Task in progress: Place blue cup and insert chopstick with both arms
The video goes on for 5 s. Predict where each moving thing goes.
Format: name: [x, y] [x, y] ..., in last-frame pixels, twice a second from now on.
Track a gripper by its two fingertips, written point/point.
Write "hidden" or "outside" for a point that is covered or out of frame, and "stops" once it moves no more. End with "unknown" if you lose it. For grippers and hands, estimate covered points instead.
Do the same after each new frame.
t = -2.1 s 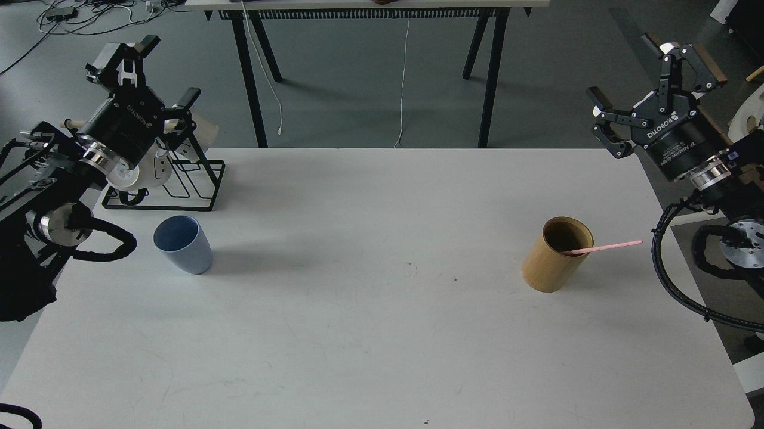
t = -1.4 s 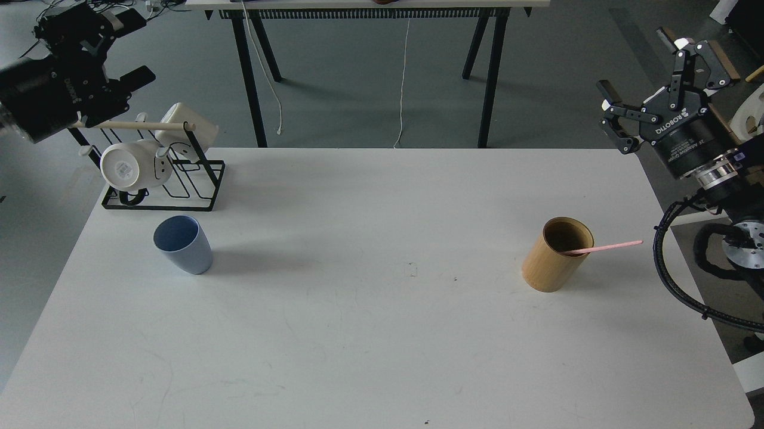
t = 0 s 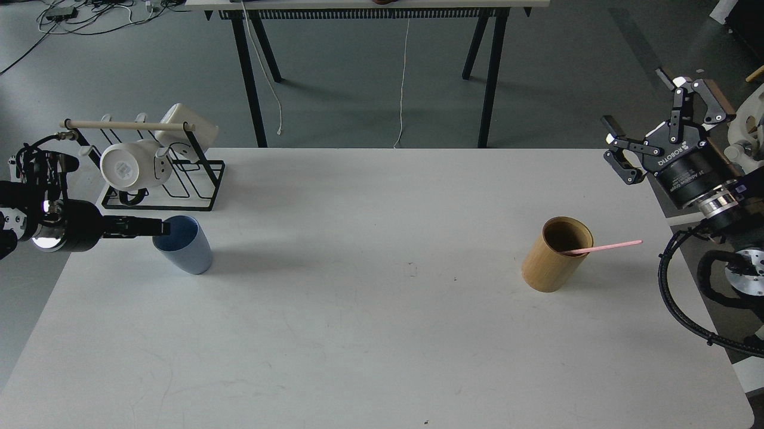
blue cup: [184, 244] [184, 244] [183, 243] [192, 234] [283, 237] [373, 241] [396, 247] [392, 255] [393, 256] [402, 259] [402, 259]
robot's left gripper: [161, 228]/[118, 229] [169, 230]/[137, 231] [158, 235]/[156, 235] [167, 218]/[167, 218] [325, 175]/[325, 175] [383, 221]/[383, 221] [383, 228]/[380, 225] [380, 242]/[376, 240] [382, 240]/[369, 233] [396, 211]/[365, 204] [343, 58]/[334, 95]
robot's right gripper: [661, 68]/[610, 113] [674, 68]/[620, 113] [679, 72]/[626, 117] [677, 83]/[626, 126] outside/[709, 73] outside/[720, 76] outside/[722, 77] outside/[721, 83] outside/[721, 83] outside/[723, 82] [763, 2]/[732, 55]

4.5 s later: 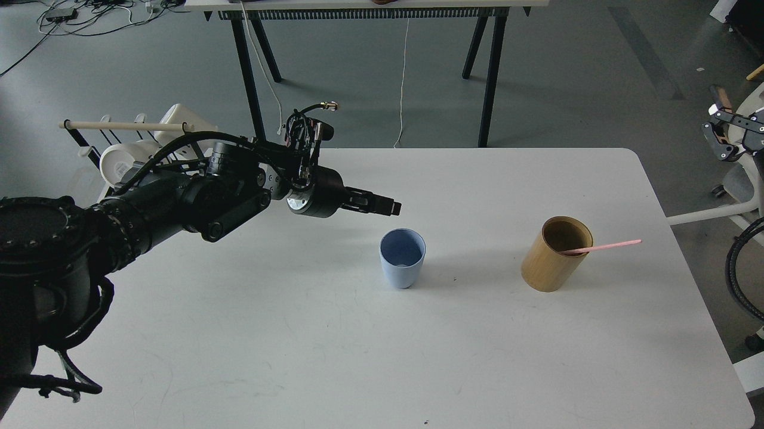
pink chopstick: [587, 250] [587, 250] [587, 250] [587, 250] [587, 250] [587, 250] [588, 249] [597, 232] [631, 170] [562, 146] [458, 186]
robot's left gripper: [395, 209]/[365, 203] [341, 54]/[333, 92] [297, 27]/[309, 74] [299, 35]/[311, 82] [298, 45]/[310, 91] [296, 53]/[308, 98] [295, 58]/[306, 103] [294, 64]/[306, 109] [294, 65]/[306, 110] [295, 71]/[307, 115] [291, 78]/[302, 122]
robot's right gripper: outside/[723, 81] [761, 4]/[732, 55] [684, 126]/[723, 118] [623, 203]/[657, 196] [603, 244]/[631, 237] [608, 233]/[623, 230] [599, 230]/[602, 229] [615, 202]/[615, 202] [656, 132]/[656, 132] [562, 104]/[562, 104] [457, 158]/[457, 157]

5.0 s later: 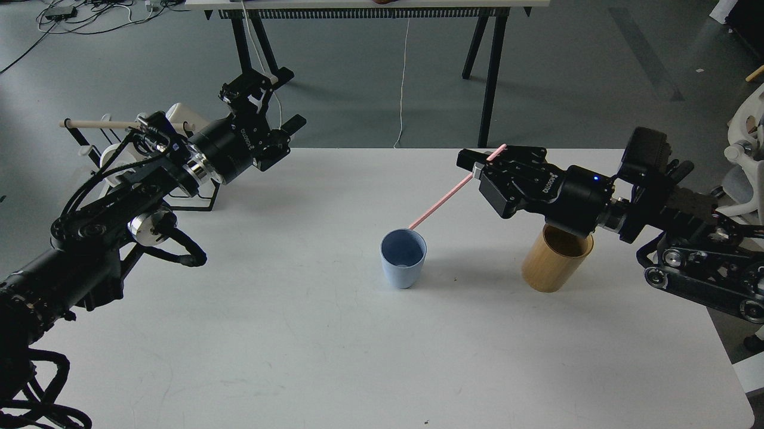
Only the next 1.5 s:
pink chopstick: [456, 187] [444, 208] [436, 228] [427, 249]
robot's left gripper: [291, 79]/[302, 122] [298, 80]/[310, 123] [298, 80]/[309, 123] [265, 57]/[287, 103]
robot's right gripper: [456, 158]/[456, 158] [429, 204]/[441, 189] [426, 188]/[453, 160] [545, 20]/[545, 60]

